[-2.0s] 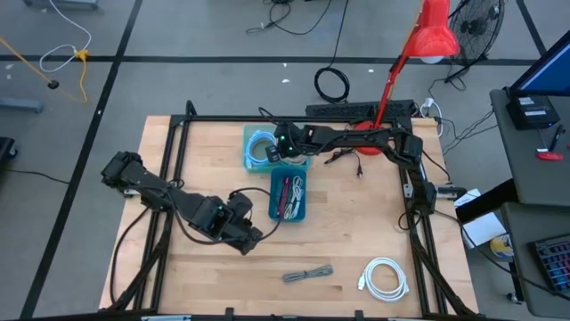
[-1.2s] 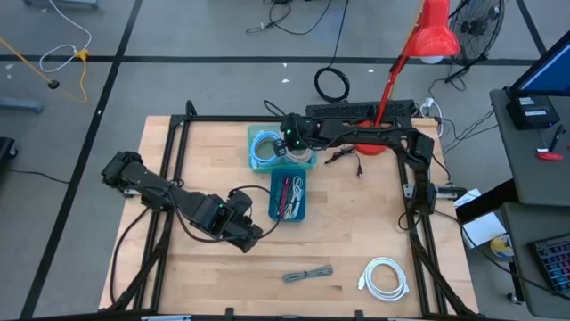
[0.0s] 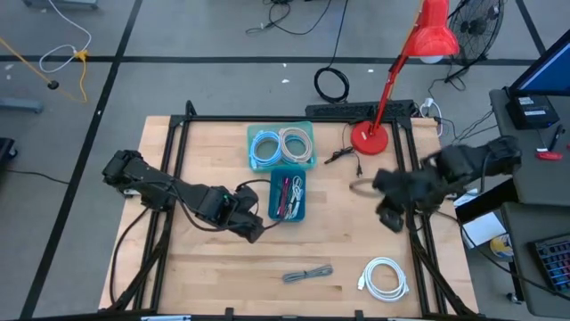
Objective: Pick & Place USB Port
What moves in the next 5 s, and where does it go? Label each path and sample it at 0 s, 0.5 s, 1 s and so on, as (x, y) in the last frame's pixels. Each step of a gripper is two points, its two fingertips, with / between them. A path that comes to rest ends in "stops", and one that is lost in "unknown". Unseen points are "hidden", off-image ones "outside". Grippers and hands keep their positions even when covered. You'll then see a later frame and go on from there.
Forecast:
white coiled cable: (384, 279) (384, 279) (376, 270) (367, 260) (350, 237) (309, 180) (286, 147) (292, 140) (294, 143) (296, 147) (297, 149)
robot's left gripper: (245, 210)/(250, 216) (268, 224)/(273, 229) (300, 246)/(303, 251) (288, 248)/(291, 252) (293, 242)/(296, 247) (289, 226)/(292, 231) (250, 194)/(254, 200) (246, 193)/(250, 198) stops
robot's right gripper: (376, 212)/(377, 210) (387, 266)/(389, 252) (386, 266)/(387, 253) (388, 257)/(389, 252) (359, 234)/(360, 233) (320, 153)/(321, 152) (293, 140)/(295, 139) (305, 126)/(307, 126) (306, 136)/(307, 135) (309, 147)/(313, 145) (300, 123)/(305, 121)

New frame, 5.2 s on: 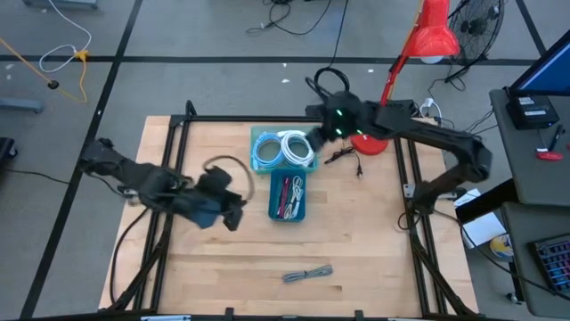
grey bundled cable: (307, 274) (307, 274) (307, 274) (308, 269) (312, 246) (316, 223) (309, 202) (294, 193) stops
robot's left gripper: (244, 196)/(248, 201) (296, 248)/(298, 255) (320, 258)/(322, 266) (308, 278)/(309, 286) (303, 275)/(305, 282) (315, 267)/(315, 268) (315, 212)/(315, 212) (297, 198)/(297, 198) (291, 209)/(291, 209) (296, 200)/(297, 201) (298, 184)/(302, 185)
robot's right gripper: (305, 136)/(309, 133) (361, 186)/(364, 181) (375, 218)/(376, 214) (376, 229)/(376, 226) (378, 235)/(377, 231) (379, 238)/(378, 235) stops

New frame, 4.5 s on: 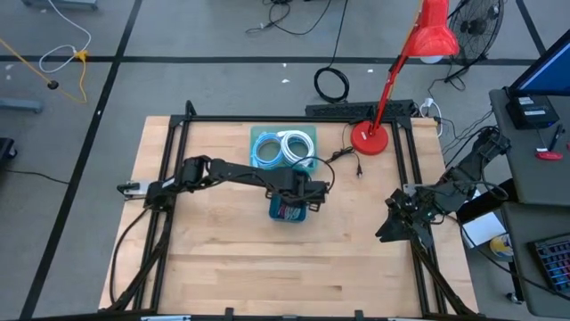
robot's left gripper: (296, 200)/(297, 201) (298, 184)/(302, 185) (301, 184)/(304, 186) (278, 202)/(278, 202) (278, 236)/(278, 236) (260, 211)/(260, 211) (241, 174)/(241, 174) (231, 151)/(231, 151) (225, 171)/(225, 171) (220, 188)/(220, 188) (222, 197)/(222, 197)
robot's right gripper: (381, 241)/(378, 237) (381, 241)/(377, 236) (381, 241)/(378, 236) (375, 231)/(372, 226) (367, 214)/(365, 209) (364, 210)/(363, 205) (361, 207)/(360, 201) stops

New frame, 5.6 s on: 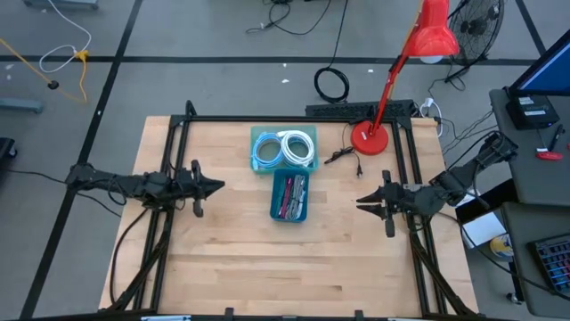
robot's right gripper: (357, 206)/(357, 202) (360, 215)/(360, 215) (365, 213)/(365, 213) (357, 204)/(357, 204) (355, 185)/(355, 185) (355, 185)/(355, 185) (359, 176)/(359, 176) stops

